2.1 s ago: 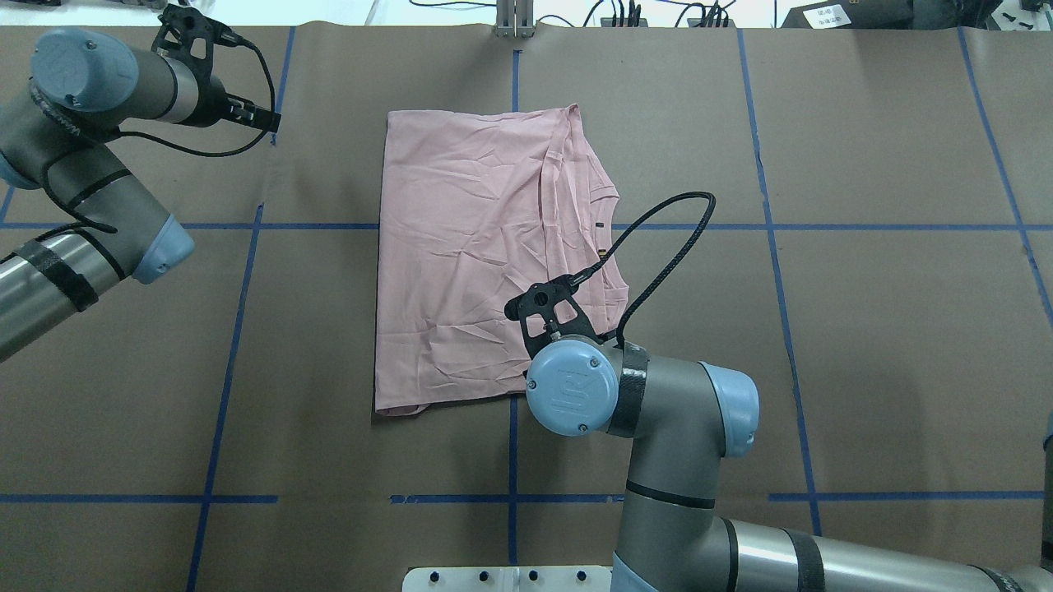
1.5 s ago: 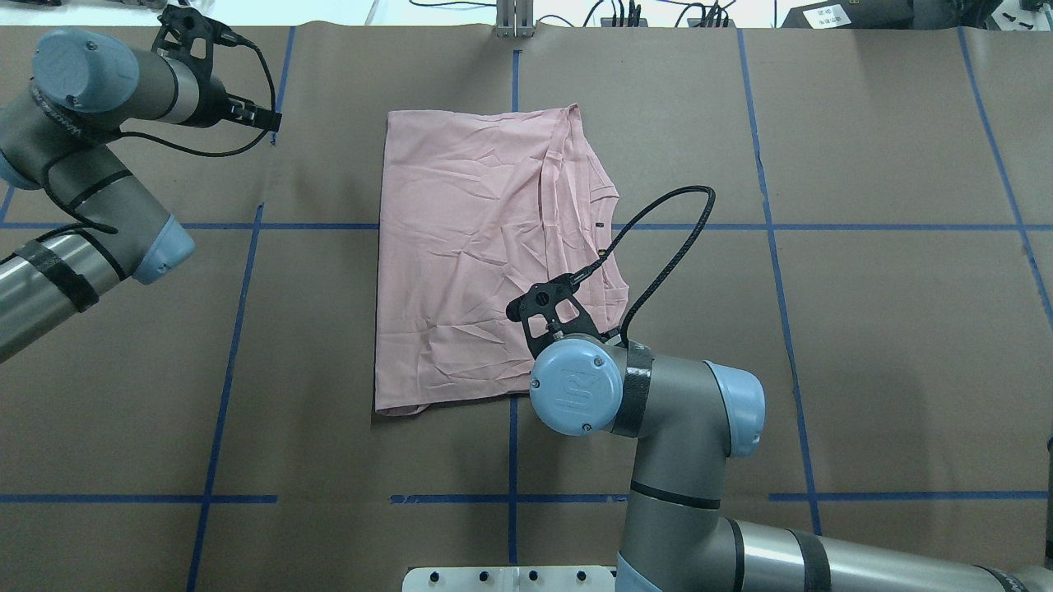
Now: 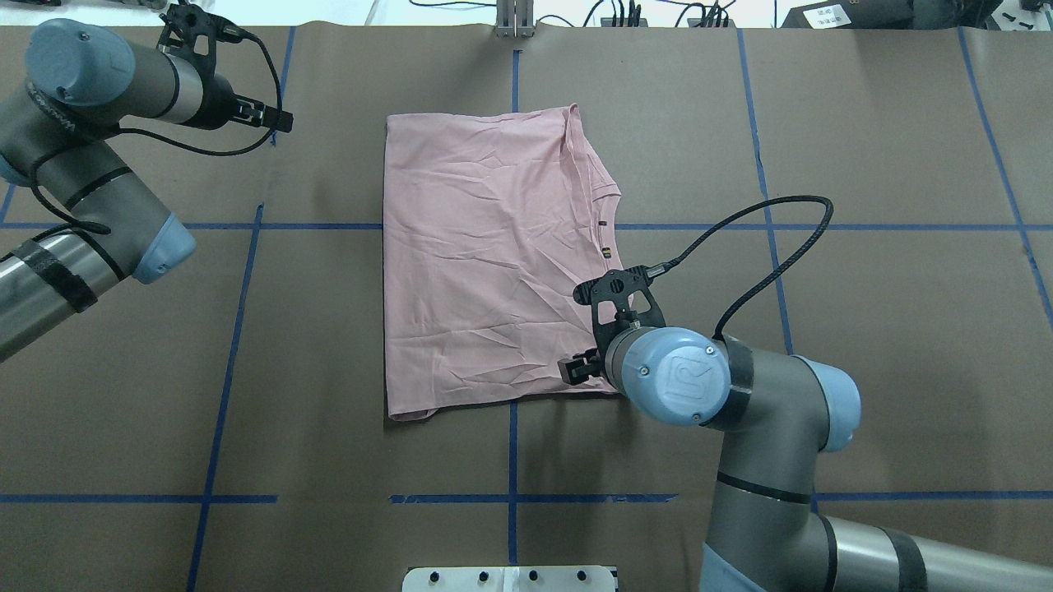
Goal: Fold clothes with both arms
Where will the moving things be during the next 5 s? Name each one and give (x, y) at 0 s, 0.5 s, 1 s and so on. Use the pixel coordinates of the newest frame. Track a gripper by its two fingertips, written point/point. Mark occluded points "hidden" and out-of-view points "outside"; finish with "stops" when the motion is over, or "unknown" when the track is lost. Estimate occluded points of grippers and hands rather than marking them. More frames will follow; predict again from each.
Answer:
robot's left gripper: (239, 110)/(291, 125) (293, 218)/(345, 219) (343, 366)/(384, 352) (381, 412)/(407, 396) (386, 416)/(410, 401) (394, 417)/(417, 402) (406, 408)/(416, 402) (411, 399)/(412, 399) stops
robot's right gripper: (582, 359)/(639, 342) (599, 337)/(658, 335) (614, 322)/(672, 325) (616, 319)/(675, 322) (617, 317)/(675, 319) (617, 316)/(675, 318) (617, 315)/(675, 318) (612, 316)/(669, 324) (573, 340)/(620, 360) (564, 355)/(599, 374) (569, 352)/(601, 370)

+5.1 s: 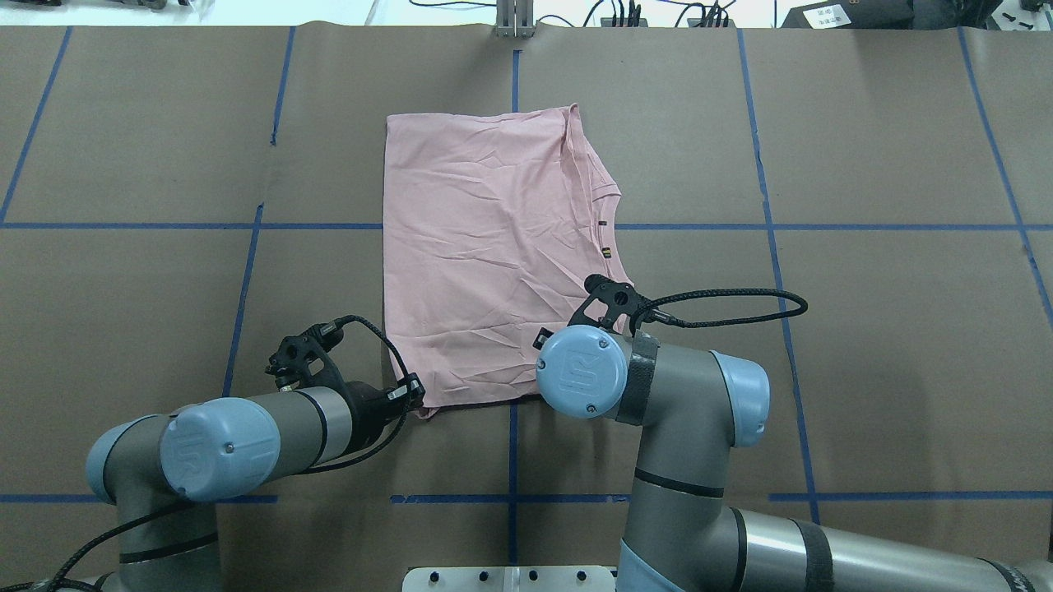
pink shirt: (500, 260) (500, 260) (500, 260) (500, 260) (501, 262) (502, 264) (503, 276) (512, 327) (515, 324) (516, 309) (517, 304)
robot's left gripper: (417, 399)/(418, 398) (418, 400)/(419, 400) (419, 401)/(419, 400) (419, 401)/(420, 400) (419, 401)/(420, 400) (420, 401)/(420, 400) (423, 397)/(424, 396) (403, 429)/(404, 428) (399, 386)/(400, 386) (411, 290)/(412, 289) (412, 253)/(413, 252)
robot's right gripper: (571, 353)/(604, 371) (576, 354)/(608, 372) (573, 353)/(602, 369) (573, 355)/(602, 370) (583, 362)/(589, 365) (577, 360)/(580, 361) (580, 357)/(583, 359) (613, 380)/(616, 382) (605, 363)/(609, 364) (589, 288)/(592, 289) (574, 251)/(577, 252)

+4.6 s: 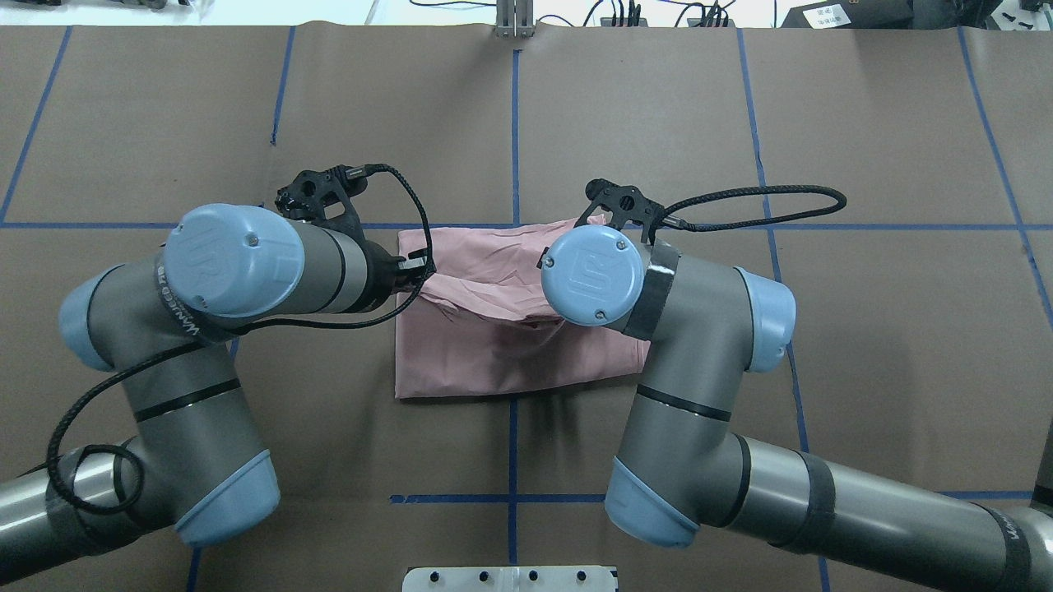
robot's left gripper: (412, 281)/(413, 280) (411, 252)/(413, 252) (387, 245)/(412, 242) (346, 235)/(405, 233) (346, 234)/(406, 231) (347, 234)/(406, 231) (350, 243)/(409, 240) (398, 252)/(454, 242) (449, 261)/(483, 251) (463, 257)/(472, 254) (446, 235)/(447, 235)
robot's right gripper: (586, 280)/(589, 281) (574, 249)/(577, 250) (558, 241)/(588, 250) (518, 256)/(579, 264) (525, 288)/(584, 287) (589, 202)/(645, 199) (618, 148)/(675, 144) (614, 149)/(672, 145) (621, 153)/(678, 150) stops

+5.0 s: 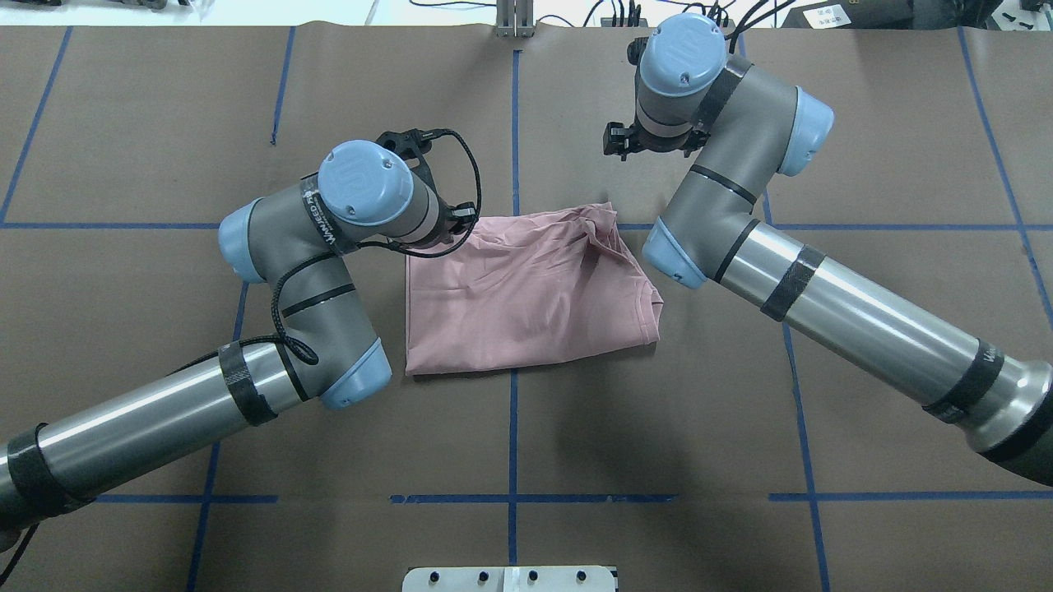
robot's left gripper: (447, 236)/(448, 236) (430, 229)/(433, 228) (337, 191)/(378, 194) (129, 152)/(191, 179) outside outside outside outside stops
robot's right gripper: (625, 157)/(682, 153) (625, 155)/(682, 151) (693, 138)/(752, 131) (882, 126)/(941, 111) (1046, 166)/outside outside outside outside stops

